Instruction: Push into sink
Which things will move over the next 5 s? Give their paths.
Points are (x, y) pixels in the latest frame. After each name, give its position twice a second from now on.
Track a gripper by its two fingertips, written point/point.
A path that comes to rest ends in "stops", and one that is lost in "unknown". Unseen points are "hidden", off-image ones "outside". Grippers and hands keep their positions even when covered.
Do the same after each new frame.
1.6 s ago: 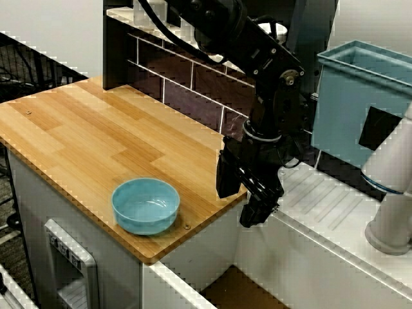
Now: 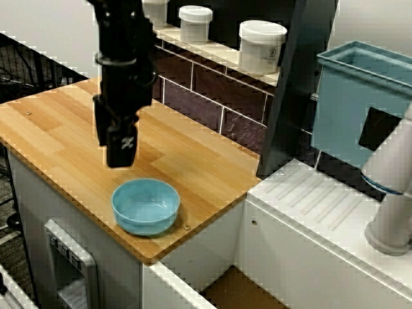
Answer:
light blue bowl: (145, 207) (146, 207) (146, 207) (158, 206) (212, 202) (225, 216) (234, 261) (237, 279) stops
black robot gripper: (120, 166)/(106, 144) (111, 185)/(105, 163) (102, 204)/(104, 182) (106, 220)/(113, 197) (163, 223)/(162, 198) (173, 230)/(173, 204) (174, 237)/(174, 211) (178, 238)/(174, 212) (183, 234)/(175, 209) (188, 230)/(175, 206) (188, 230)/(175, 206)

